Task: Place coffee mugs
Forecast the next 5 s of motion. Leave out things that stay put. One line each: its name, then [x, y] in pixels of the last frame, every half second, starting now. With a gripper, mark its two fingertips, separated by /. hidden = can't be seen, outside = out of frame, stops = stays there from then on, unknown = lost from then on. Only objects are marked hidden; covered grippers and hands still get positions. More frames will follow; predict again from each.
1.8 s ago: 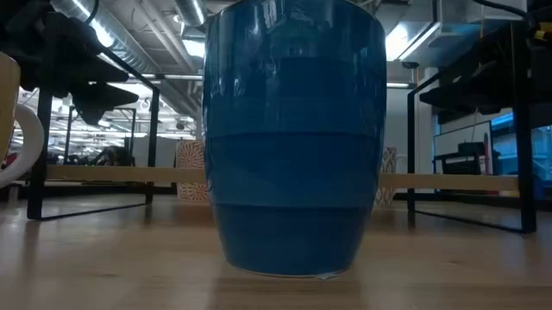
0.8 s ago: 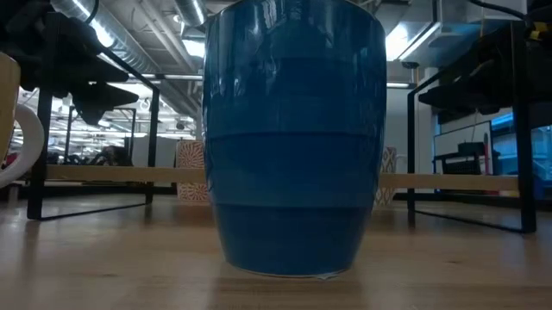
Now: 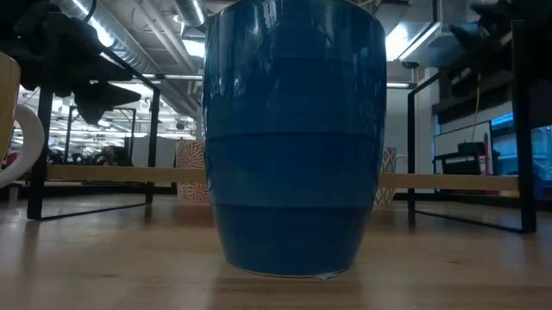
left gripper: [133, 76]/[141, 96] [139, 39]/[148, 65] [141, 3]/[110, 67] outside outside outside outside outside outside outside outside
right gripper: [448, 27]/[438, 67] [442, 5]/[429, 24] [430, 27]/[421, 44] [446, 29]/[436, 24] [441, 30]/[428, 11] [368, 36]/[348, 34] [373, 87]/[341, 87] [364, 118]/[337, 118] [366, 140]/[344, 140] [370, 155]/[352, 155] [370, 160]/[361, 160]

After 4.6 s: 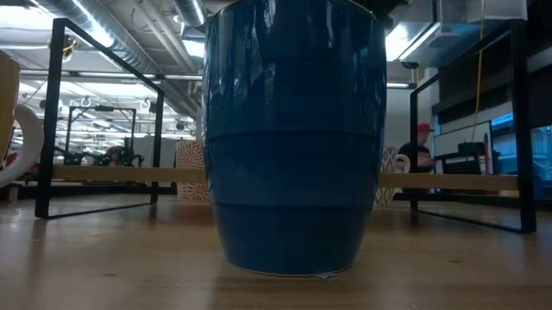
gray diamond-patterned mug: [378, 177] [379, 176] hidden [362, 114] [373, 122] [384, 130] stops
right gripper: [371, 158]/[354, 158] [370, 160]/[362, 160] [337, 100]/[330, 100] [373, 93]/[365, 92] [384, 103]/[376, 101] [396, 113]/[387, 109] outside outside outside outside outside

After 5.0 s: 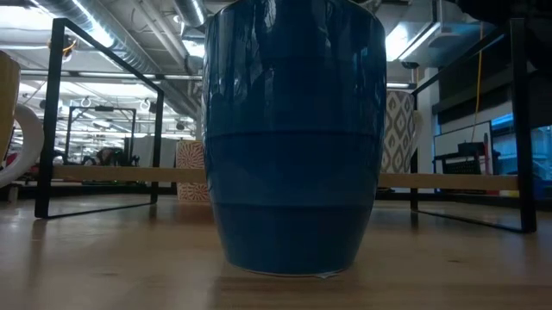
green floral-patterned mug: hidden hidden hidden [442, 53] [428, 60] [428, 86] [426, 106] [422, 111] stops
right gripper: outside outside outside outside [456, 15]/[448, 10] [450, 44]/[442, 38] [436, 70]/[430, 64] [428, 78]/[423, 72] [434, 74]/[419, 63] outside outside

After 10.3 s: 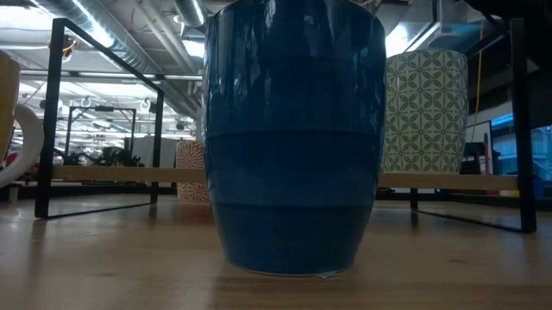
yellow and white mug: [3, 124] [3, 124] [3, 124] [3, 124] [6, 120] [13, 111] [46, 98] [179, 73] [288, 59] [298, 87] [304, 105]
blue and white mug: [293, 134] [293, 134] [293, 134] [293, 134] [304, 134] [329, 134] [354, 134] [374, 135] [390, 136] stops
left gripper: outside outside outside outside outside outside [50, 122]/[61, 107] [192, 71]/[199, 62] [308, 36]/[313, 32] [319, 66]/[324, 63] [327, 86]/[331, 82]

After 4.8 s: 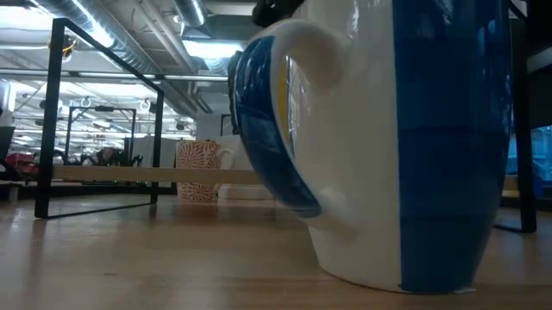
left gripper: [326, 84]/[330, 81] [328, 88]/[332, 84] [328, 88]/[332, 84] [327, 88]/[332, 84] [326, 88]/[330, 84] [324, 88]/[329, 84] [324, 88]/[329, 84] [324, 88]/[329, 84] [324, 87]/[331, 84] [324, 77]/[340, 76] [332, 39]/[358, 41]

